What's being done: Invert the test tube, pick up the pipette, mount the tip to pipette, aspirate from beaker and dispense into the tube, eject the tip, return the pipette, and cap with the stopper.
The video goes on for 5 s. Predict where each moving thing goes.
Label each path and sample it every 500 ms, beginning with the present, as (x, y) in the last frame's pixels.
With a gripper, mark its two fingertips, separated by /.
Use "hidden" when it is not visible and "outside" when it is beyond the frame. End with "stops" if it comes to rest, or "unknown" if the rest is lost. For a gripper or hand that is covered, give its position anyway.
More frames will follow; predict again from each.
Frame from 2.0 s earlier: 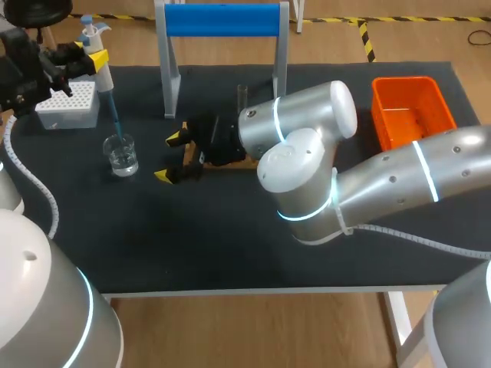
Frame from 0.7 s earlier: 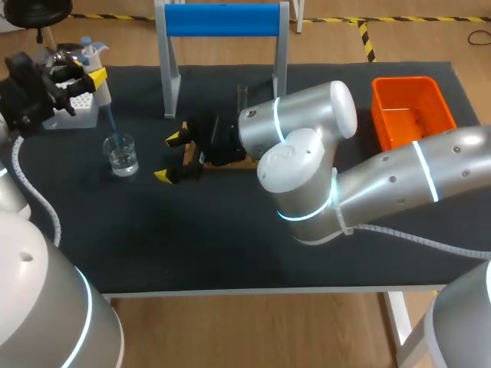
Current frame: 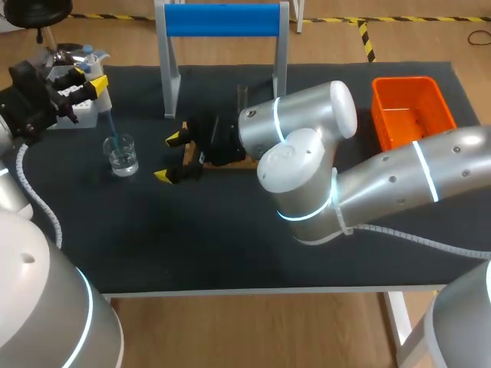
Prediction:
white pipette with blue tip: (101, 90) (102, 94) (105, 97) (107, 99) stops
robot's left gripper: (98, 71)/(105, 77) (100, 73)/(107, 80) (106, 77)/(113, 84) (106, 80)/(113, 86) stops
robot's right gripper: (155, 176)/(164, 146) (155, 176)/(164, 146) (155, 176)/(164, 146) (155, 176)/(164, 146) (155, 176)/(164, 146) (155, 176)/(164, 146) (155, 176)/(164, 146) (158, 165)/(167, 136) (159, 126)/(165, 96) (155, 92)/(156, 60) (137, 77)/(134, 47)

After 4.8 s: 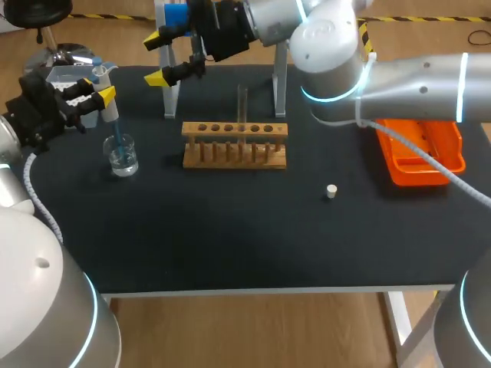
robot's right gripper: (144, 81)/(142, 50) (131, 73)/(127, 43) (127, 75)/(123, 45) (124, 71)/(121, 42) (110, 61)/(108, 40) (96, 47)/(96, 47) (83, 49)/(83, 48) (77, 52)/(77, 52) (80, 55)/(80, 55) (81, 59)/(81, 59) (83, 66)/(83, 66)

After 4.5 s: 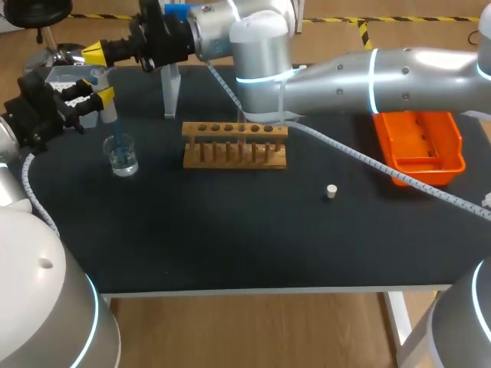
robot's right gripper: (81, 59)/(81, 59) (83, 66)/(83, 66) (82, 63)/(82, 63) (90, 51)/(87, 36) (146, 65)/(141, 38) (209, 78)/(203, 51) (247, 88)/(240, 61) (256, 104)/(248, 78) (254, 116)/(247, 91) (240, 121)/(236, 95) (229, 124)/(227, 96)

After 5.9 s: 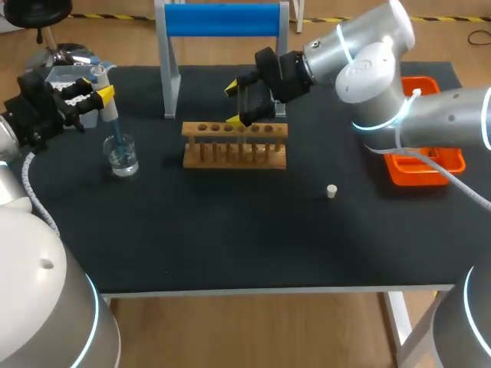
white pipette with blue tip: (106, 100) (106, 100) (106, 100) (105, 93) (104, 77) (126, 63) (162, 57) (182, 52) (184, 49) (191, 35) (204, 15)
robot's left gripper: (105, 80)/(112, 87) (105, 80)/(112, 87) (105, 80)/(112, 87) (104, 72)/(110, 79) (104, 55)/(111, 63) (125, 37)/(132, 46) (170, 33)/(175, 43) (187, 27)/(192, 37) (187, 27)/(192, 37) (196, 6)/(201, 15) outside

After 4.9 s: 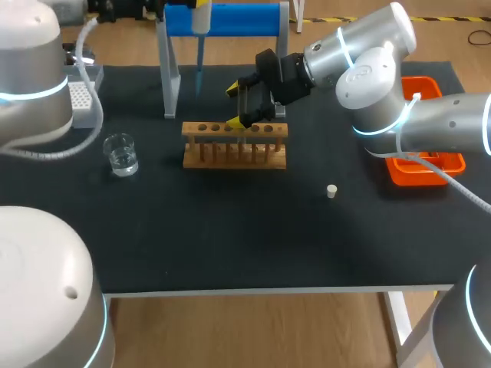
white pipette with blue tip: (202, 15) (215, 12) (229, 9) (242, 5) (244, 8) (246, 11) (245, 15) (245, 14) (245, 15) (247, 19) (246, 19)

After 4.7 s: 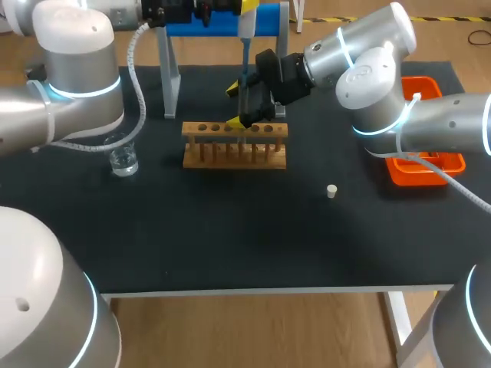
white pipette with blue tip: (247, 21) (245, 18) (244, 23) (244, 26) (245, 28) (246, 28) (246, 29) (247, 30) stops
robot's left gripper: outside outside outside/(254, 1) outside/(254, 4) (253, 0)/(256, 7) outside/(256, 7) outside/(257, 7) (255, 0)/(258, 8) (255, 3)/(258, 11) stops

